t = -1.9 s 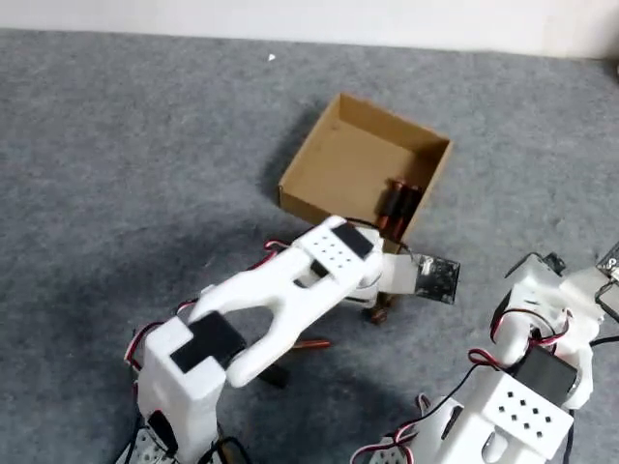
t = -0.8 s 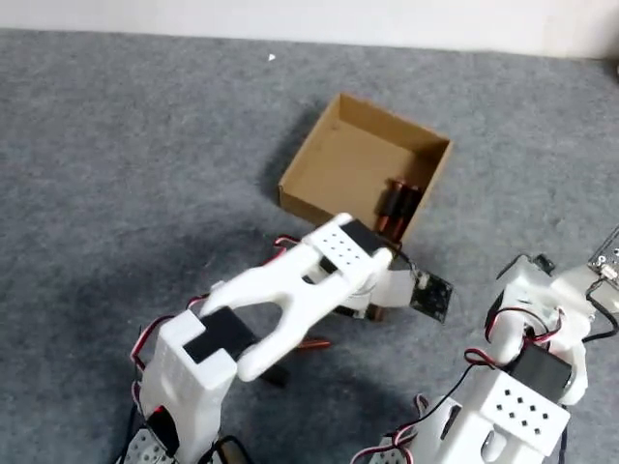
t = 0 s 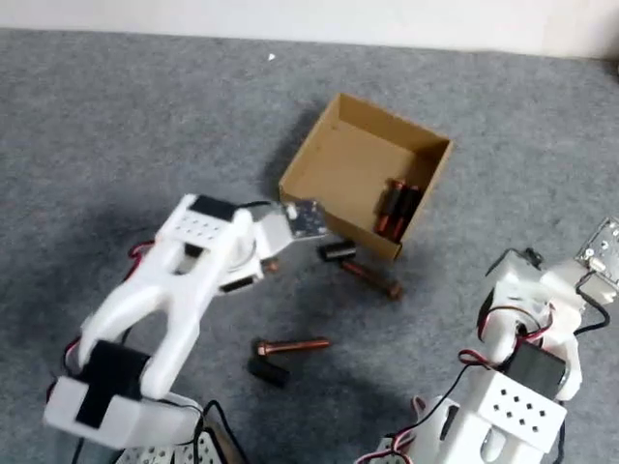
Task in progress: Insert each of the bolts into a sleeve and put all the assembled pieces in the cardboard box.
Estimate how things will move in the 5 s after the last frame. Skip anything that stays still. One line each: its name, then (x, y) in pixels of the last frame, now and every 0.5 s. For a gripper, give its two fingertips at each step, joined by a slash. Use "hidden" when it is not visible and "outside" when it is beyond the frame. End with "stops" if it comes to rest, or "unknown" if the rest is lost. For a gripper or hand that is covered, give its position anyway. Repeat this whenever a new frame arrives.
copper bolt: (244, 271) (247, 292) hidden hidden hidden (247, 214) (265, 217) (285, 222) (292, 235) (318, 247) (350, 259)
black sleeve: (533, 257) (528, 256) (524, 259) (507, 255) (457, 240) (376, 238) (330, 248) (301, 257) (304, 258) (326, 262) (353, 268)
left gripper: (248, 263)/(251, 276) (248, 284)/(252, 298) (249, 284)/(253, 297) (249, 274)/(255, 285) (247, 240)/(257, 246) (238, 211)/(254, 213) (252, 206)/(270, 206) (271, 209)/(289, 209) (280, 226)/(299, 226) (245, 238)/(278, 238) (199, 250)/(249, 248)
right gripper: (516, 250)/(539, 263) (512, 250)/(534, 262) (508, 252)/(531, 265) (492, 250)/(515, 262) (443, 237)/(466, 246) (363, 239)/(386, 240) (319, 251)/(340, 246) (292, 262)/(312, 252) (294, 263)/(313, 253) (315, 265)/(336, 257) (341, 268)/(363, 263)

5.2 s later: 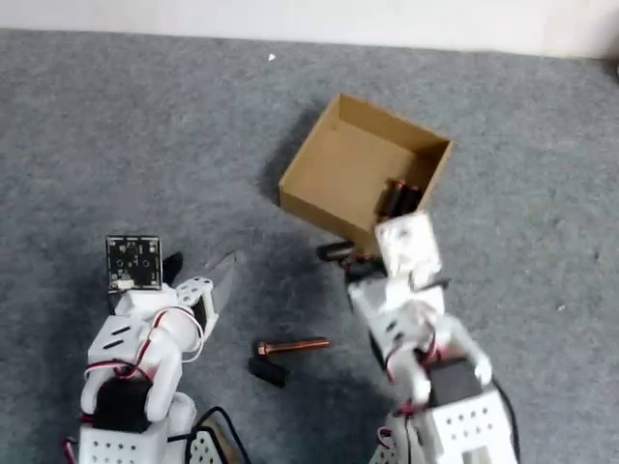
copper bolt: (363, 264) (381, 183) (372, 173) hidden hidden (317, 182) (320, 177) hidden (320, 177) stops
black sleeve: (364, 270) (381, 189) (371, 172) hidden hidden (316, 177) (318, 171) hidden (318, 171) stops
left gripper: (180, 254)/(237, 252) (182, 277)/(232, 278) (181, 279)/(230, 278) (150, 267)/(197, 254) (150, 267)/(197, 254) (150, 267)/(197, 254) (150, 267)/(197, 254) (150, 267)/(197, 254) (150, 267)/(197, 254) (165, 262)/(213, 265) (213, 269)/(256, 292)
right gripper: (351, 269)/(374, 265) (370, 189)/(395, 187) (366, 169)/(393, 169) (331, 247)/(362, 237) (329, 250)/(359, 239) (328, 252)/(356, 241) (332, 252)/(349, 245) (330, 237)/(348, 230) (345, 242)/(363, 235) (391, 262)/(410, 259) (448, 272)/(468, 274)

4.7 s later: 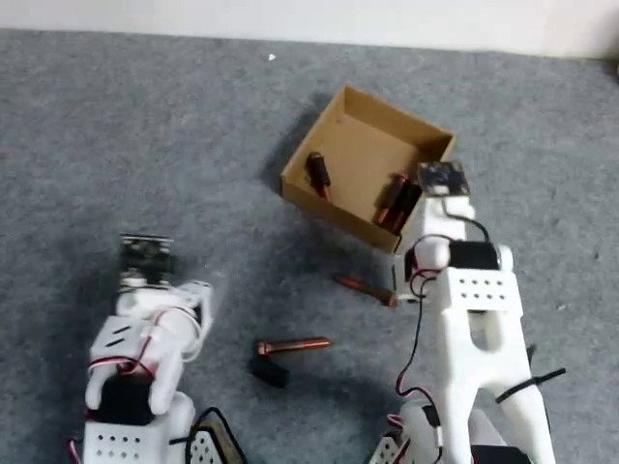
copper bolt: (367, 290) (368, 290) (368, 290) (368, 290) hidden hidden (350, 215) hidden (219, 187) (227, 194) (257, 217)
black sleeve: hidden hidden hidden hidden hidden hidden hidden (429, 234) (368, 235) (300, 266) (287, 267)
left gripper: (175, 259)/(223, 272) (238, 275)/(277, 306) (301, 285)/(324, 326) (341, 276)/(352, 312) (353, 279)/(358, 304) (366, 281)/(365, 297) (346, 245)/(350, 258) (276, 216)/(286, 223) (217, 188)/(233, 189) (213, 180)/(232, 180) (242, 201)/(260, 200)
right gripper: (414, 270)/(434, 270) (470, 273)/(490, 277) (506, 276)/(525, 282) (510, 276)/(529, 282) (512, 276)/(531, 282) (514, 276)/(533, 281) (512, 266)/(532, 272) (454, 245)/(476, 249) (356, 236)/(379, 234) (289, 269)/(310, 261) (276, 270)/(298, 259)

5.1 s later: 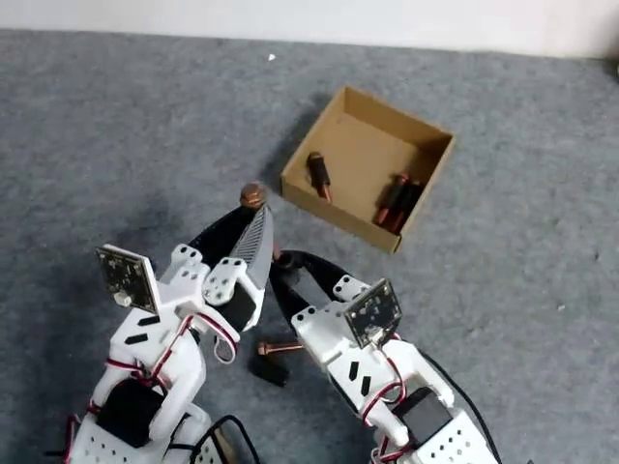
copper bolt: (264, 222) (280, 232) (293, 246) (308, 261) (333, 278) hidden hidden hidden hidden (335, 179) (334, 179)
black sleeve: (287, 266) (293, 265) (306, 256) (308, 266) (333, 284) hidden hidden hidden hidden (335, 180) (334, 180)
left gripper: (249, 206)/(267, 205) (265, 218)/(283, 218) (280, 240)/(299, 243) (269, 263)/(311, 287) (203, 255)/(250, 261) (187, 260)/(225, 264) (184, 268)/(210, 273) (173, 275)/(190, 280) (134, 275)/(151, 276) (115, 274)/(131, 275) (106, 273)/(123, 274)
right gripper: (276, 268)/(298, 257) (281, 267)/(303, 256) (294, 261)/(314, 251) (297, 263)/(319, 252) (323, 285)/(345, 276) (343, 255)/(366, 248) (363, 213)/(386, 208) (373, 188)/(398, 184) (349, 237)/(376, 226) (293, 334)/(314, 314) (267, 378)/(284, 355)

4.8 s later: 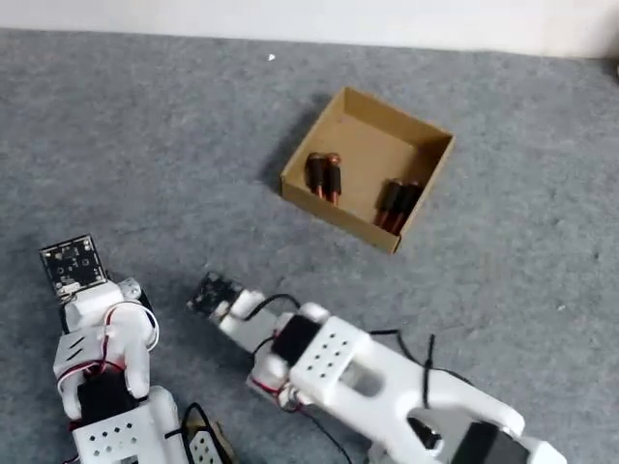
copper bolt: hidden hidden hidden (333, 276) (334, 276) (335, 276) (335, 276) (333, 276) (319, 271) (297, 245) (274, 218)
black sleeve: hidden hidden hidden (327, 201) (397, 215) (437, 226) (448, 229) (453, 229) (448, 229) (422, 229) (397, 229)
left gripper: (106, 273)/(123, 274) (106, 273)/(123, 274) (106, 273)/(123, 274) (106, 273)/(123, 274) (172, 270)/(207, 286) (200, 236)/(275, 277) (254, 245)/(314, 269) (307, 261)/(339, 264) (314, 257)/(329, 260) (291, 234)/(307, 236) (268, 211)/(284, 212)
right gripper: (268, 378)/(286, 353) (266, 378)/(280, 358) (275, 333)/(287, 317) (310, 230)/(329, 220) (386, 227)/(410, 227) (422, 234)/(447, 241) (432, 235)/(457, 245) (436, 235)/(461, 246) (431, 235)/(457, 245) (408, 237)/(432, 244) (384, 238)/(408, 243)

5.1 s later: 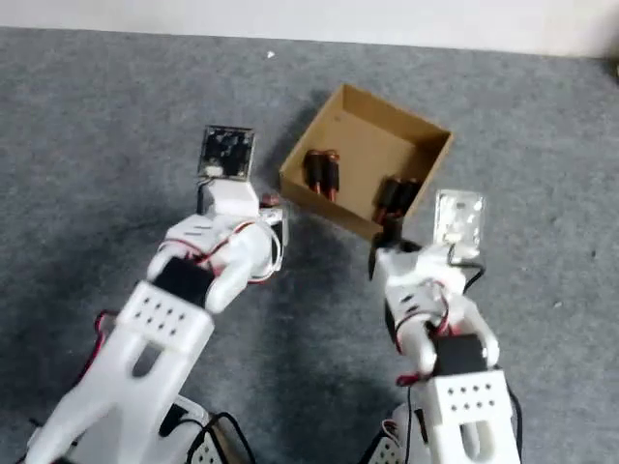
copper bolt: (270, 213) (283, 210) (297, 207) (308, 212) (316, 227) (334, 204) (352, 181) (369, 159) (366, 187) (364, 204) (366, 205)
black sleeve: (392, 229) (361, 241) (330, 252) (316, 259) (327, 257) (341, 224) (355, 190) (369, 157) (365, 186) (363, 205) (365, 206)
left gripper: (263, 206)/(280, 207) (275, 200)/(293, 200) (288, 193)/(306, 193) (298, 196)/(318, 197) (307, 214)/(326, 216) (260, 221)/(277, 224) (213, 229)/(229, 233) (166, 237)/(180, 242) (165, 235)/(178, 240) (162, 232)/(173, 237) (157, 239)/(168, 242)
right gripper: (379, 239)/(403, 243) (349, 249)/(372, 247) (320, 259)/(341, 252) (306, 264)/(326, 254) (315, 261)/(337, 252) (329, 230)/(352, 224) (344, 199)/(367, 196) (358, 168)/(382, 167) (358, 179)/(386, 175) (364, 204)/(391, 202) (372, 245)/(391, 247)

